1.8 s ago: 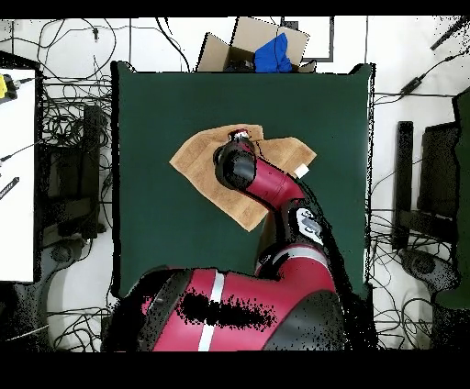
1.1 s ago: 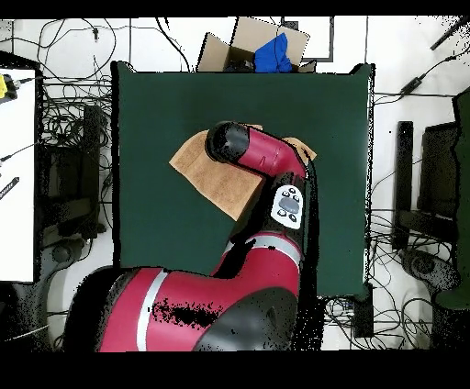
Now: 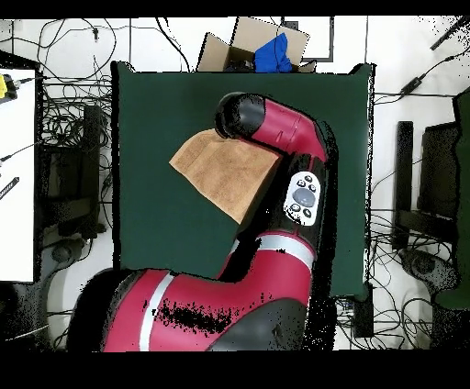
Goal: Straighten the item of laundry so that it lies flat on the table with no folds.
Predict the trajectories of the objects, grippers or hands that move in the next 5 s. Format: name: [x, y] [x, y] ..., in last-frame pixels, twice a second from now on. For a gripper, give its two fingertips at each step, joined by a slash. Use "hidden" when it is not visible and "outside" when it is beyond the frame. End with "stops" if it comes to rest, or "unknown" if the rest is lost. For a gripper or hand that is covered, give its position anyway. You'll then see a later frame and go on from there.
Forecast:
gripper: [249, 110]/[255, 124] [262, 88]/[268, 103] [263, 81]/[269, 95] [260, 85]/[266, 99] [260, 86]/[266, 99] [264, 84]/[270, 97] [266, 85]/[272, 99] [266, 87]/[272, 100] [263, 94]/[270, 107] [262, 108]/[269, 120] [261, 112]/[268, 123]

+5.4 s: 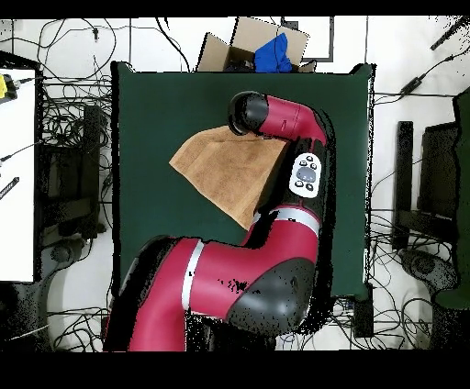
gripper: [257, 111]/[264, 123] [254, 111]/[261, 122] [254, 112]/[261, 124] [258, 113]/[259, 114] [258, 112]/[258, 112] [258, 110]/[258, 110] [258, 108]/[258, 108] [258, 106]/[258, 106] [258, 104]/[258, 104] [259, 102]/[259, 102] [260, 95]/[260, 95]

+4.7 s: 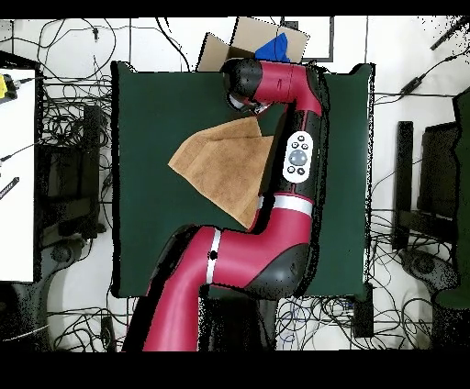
gripper: [259, 101]/[259, 101] [261, 91]/[261, 91] [265, 66]/[265, 66] [271, 50]/[271, 50] [275, 43]/[275, 43] [277, 53]/[277, 53] [277, 59]/[277, 59] [277, 62]/[277, 62] [278, 69]/[278, 69] [279, 82]/[279, 82] [278, 93]/[278, 93]

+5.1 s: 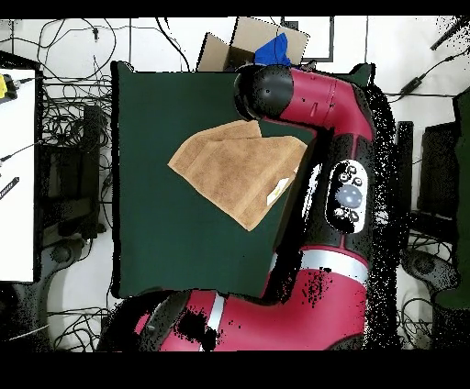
gripper: [278, 94]/[278, 94] [275, 103]/[275, 103] [273, 108]/[273, 108] [272, 108]/[272, 108] [273, 118]/[273, 118] [266, 128]/[266, 128] [256, 141]/[256, 141] [254, 149]/[254, 149] stops

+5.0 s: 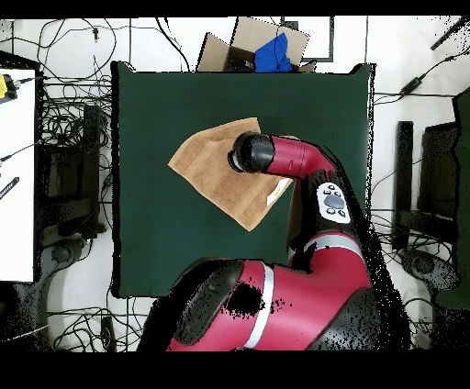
gripper: [253, 148]/[253, 148] [253, 148]/[253, 148] [253, 148]/[253, 148] [258, 145]/[258, 145] [275, 136]/[275, 136] [290, 101]/[290, 101] [291, 74]/[291, 74] [276, 63]/[276, 63] [259, 58]/[259, 58] [256, 55]/[263, 66] [254, 52]/[264, 66]

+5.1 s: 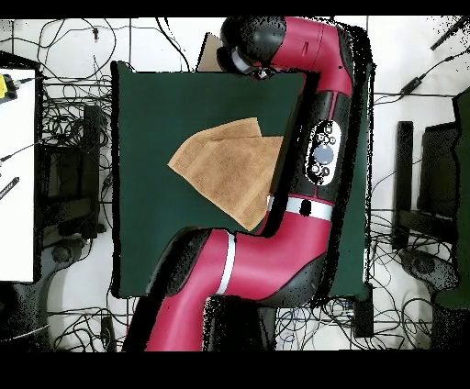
gripper: [254, 52]/[263, 66] [253, 54]/[262, 67] [250, 59]/[259, 72] [263, 62]/[271, 76] [278, 77]/[287, 89] [275, 85]/[285, 96] [271, 89]/[281, 100] [265, 94]/[275, 104] [256, 98]/[266, 108] [247, 97]/[257, 107] [244, 96]/[254, 106]

